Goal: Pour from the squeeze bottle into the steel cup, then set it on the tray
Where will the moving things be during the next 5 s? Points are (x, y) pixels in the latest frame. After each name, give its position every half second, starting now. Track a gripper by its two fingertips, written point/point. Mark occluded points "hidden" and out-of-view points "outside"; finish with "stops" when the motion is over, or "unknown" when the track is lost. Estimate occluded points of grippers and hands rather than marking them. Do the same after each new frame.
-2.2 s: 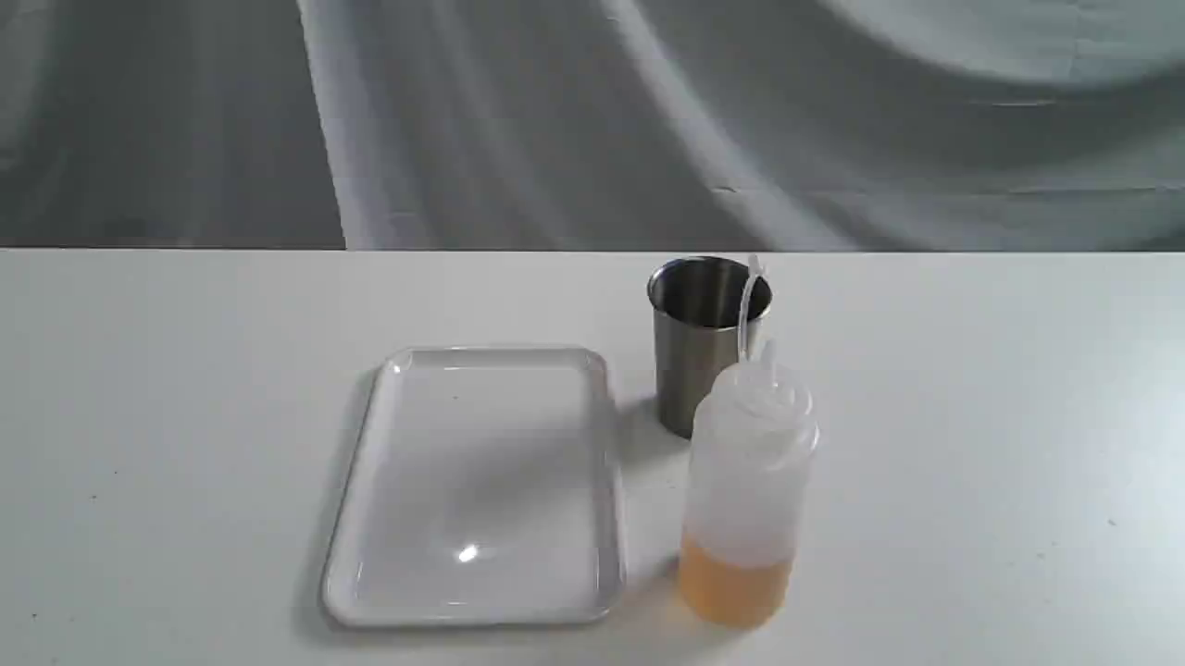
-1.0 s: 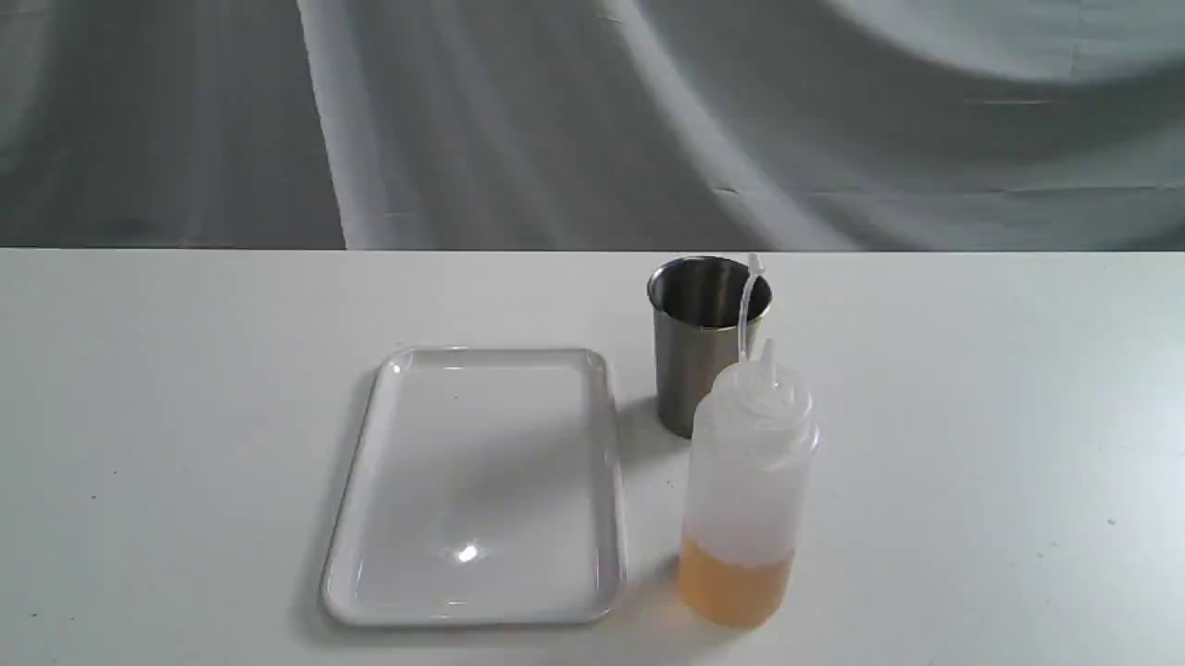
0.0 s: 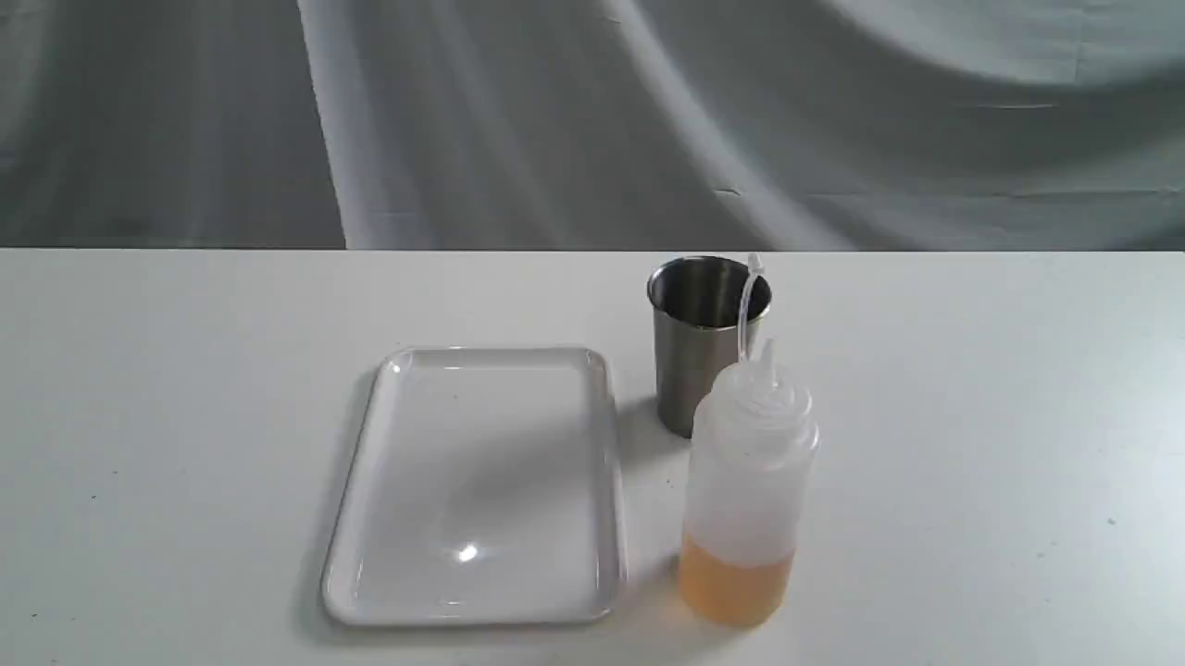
robot's right gripper: outside outside (1121, 253)/(1121, 253) (874, 326)/(874, 326) (915, 491)/(915, 491) (877, 548)/(877, 548) (813, 602)/(813, 602) (799, 603)/(823, 587) (747, 621)/(896, 551) (747, 594)/(899, 530) (749, 589)/(901, 526)

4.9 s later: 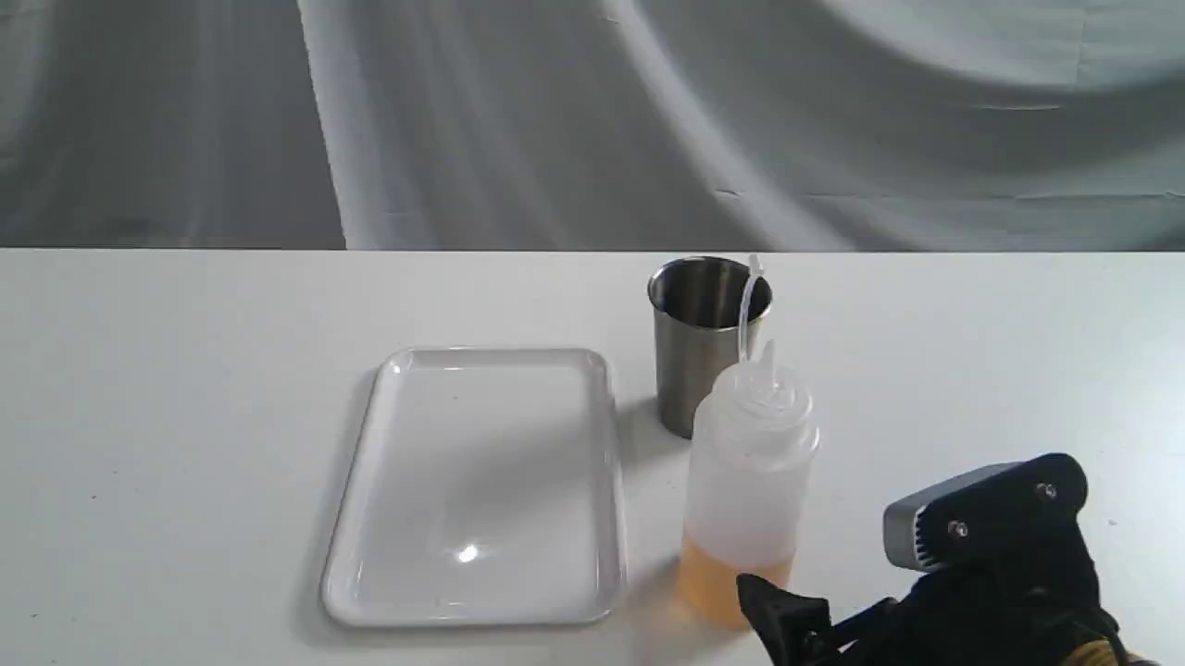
translucent squeeze bottle with amber liquid: (746, 492) (746, 492) (746, 492) (746, 492) (750, 490) (771, 399) (857, 249) (933, 193) (958, 213) (963, 233) (951, 237)
robot's right gripper: (748, 589)/(901, 527) (718, 568)/(866, 506) (669, 550)/(809, 495) (677, 546)/(811, 501) (700, 528)/(796, 502) (719, 433)/(823, 409) (801, 296)/(907, 251) (929, 164)/(1049, 96) (931, 267)/(1028, 193) (932, 288)/(1012, 206) (929, 305)/(990, 217)

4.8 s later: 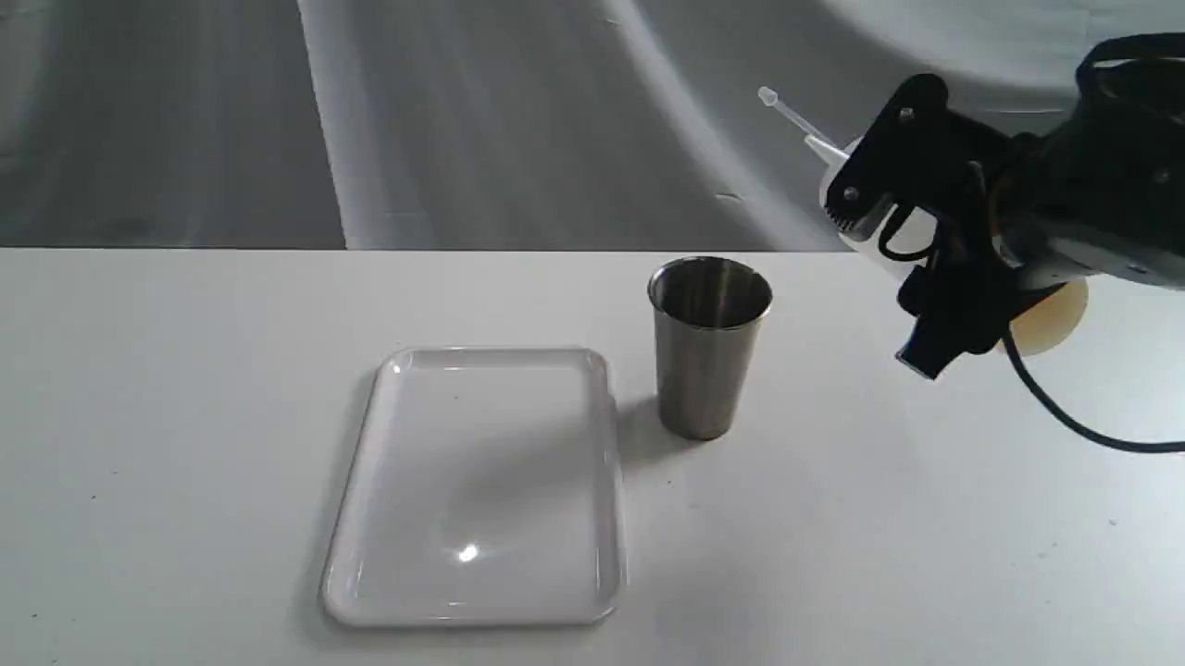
translucent squeeze bottle with amber liquid: (955, 242) (942, 227) (896, 230) (877, 228) (895, 234) (897, 234) (897, 232) (898, 227) (898, 218) (903, 208) (912, 190)
robot's right gripper: (936, 299)/(1001, 210) (918, 258)/(981, 173) (885, 280)/(931, 195) (881, 281)/(922, 194) (905, 286)/(945, 196) (898, 288)/(940, 198) (907, 293)/(937, 199) (917, 282)/(934, 185) (924, 257)/(925, 159) (944, 242)/(926, 145) (952, 219)/(925, 123)

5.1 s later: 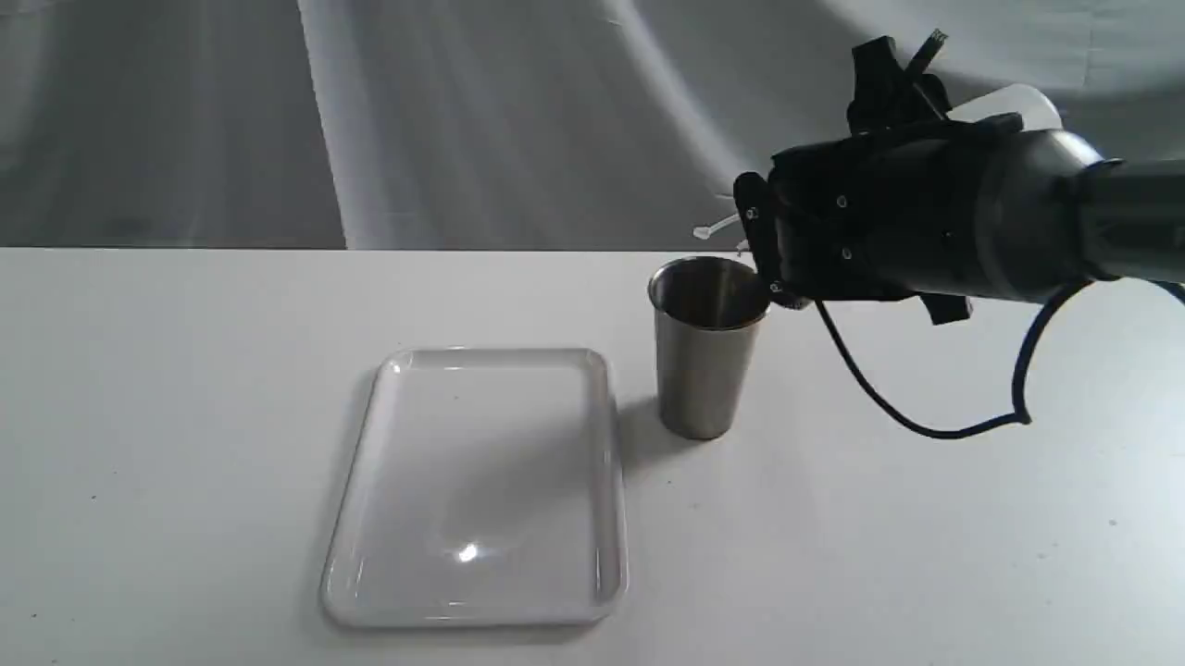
translucent squeeze bottle with amber liquid: (913, 187) (915, 175) (916, 164) (920, 154) (912, 157) (902, 163) (900, 185) (922, 174) (870, 145) (806, 103) (687, 26)
robot's right gripper: (953, 215)/(925, 119) (953, 199)/(918, 106) (951, 186)/(909, 95) (962, 171)/(912, 84) (959, 167)/(908, 81) (935, 202)/(922, 102) (894, 235)/(968, 161) (889, 204)/(997, 176) (846, 216)/(952, 190) (750, 119)/(859, 103) (645, 29)/(756, 26)

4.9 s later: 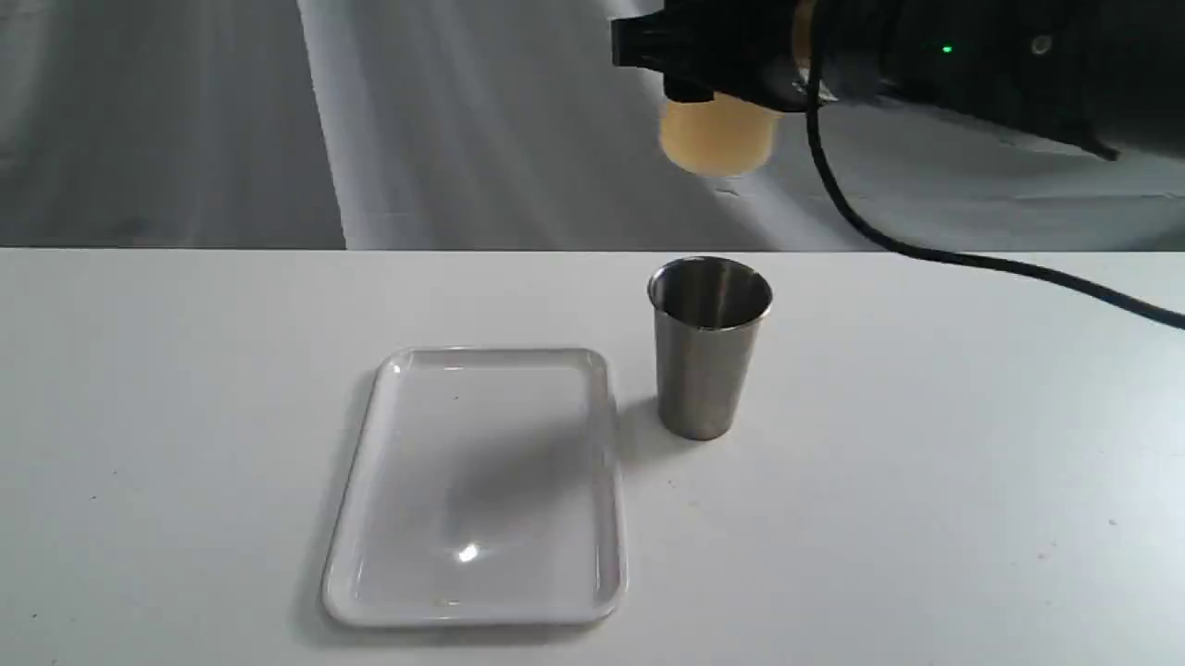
translucent squeeze bottle with amber liquid: (718, 26) (559, 24) (489, 152) (483, 245) (469, 332) (470, 367) (470, 377) (474, 381) (480, 390) (480, 390) (491, 407)
robot's right gripper: (674, 36)/(786, 31) (519, 22)/(626, 4) (451, 197)/(540, 173) (440, 277)/(522, 249) (444, 383)/(521, 344) (432, 411)/(508, 364) (438, 425)/(515, 379) (441, 428)/(518, 383) (448, 435)/(525, 391) (448, 435)/(525, 391) (424, 442)/(539, 372)

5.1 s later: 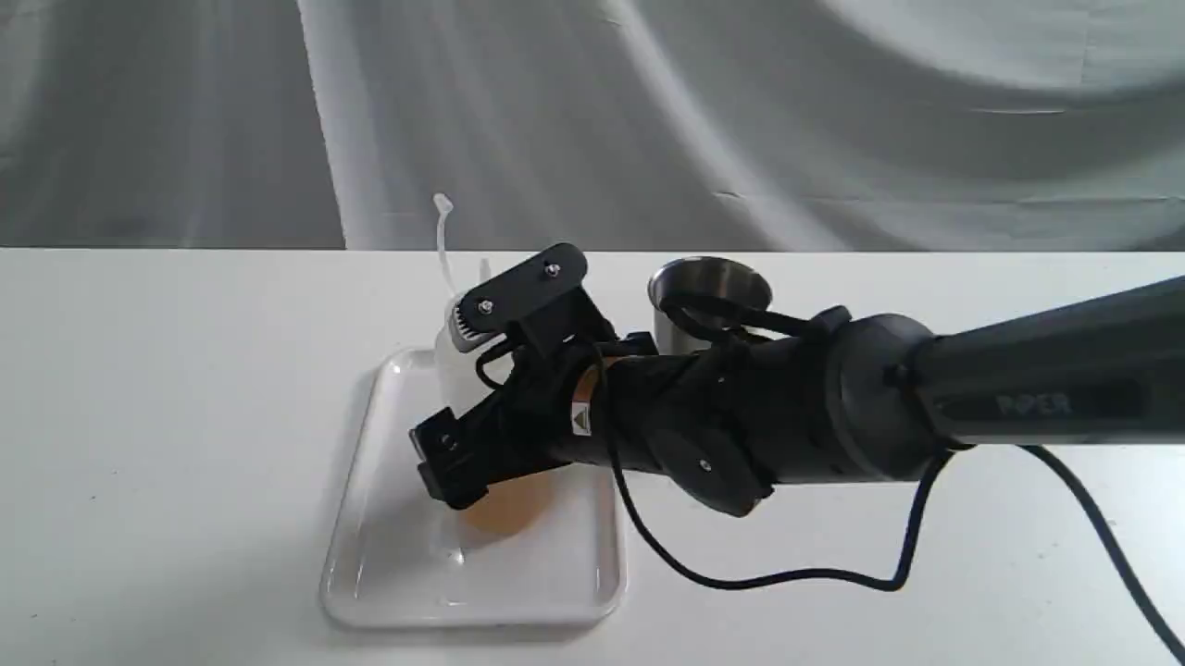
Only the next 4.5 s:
robot's right gripper: (424, 443)/(540, 371) (416, 362)/(542, 287) (518, 304)/(657, 224) (927, 253)/(967, 230) (1092, 426)/(1092, 426) (1146, 344)/(1146, 344) outside outside outside outside

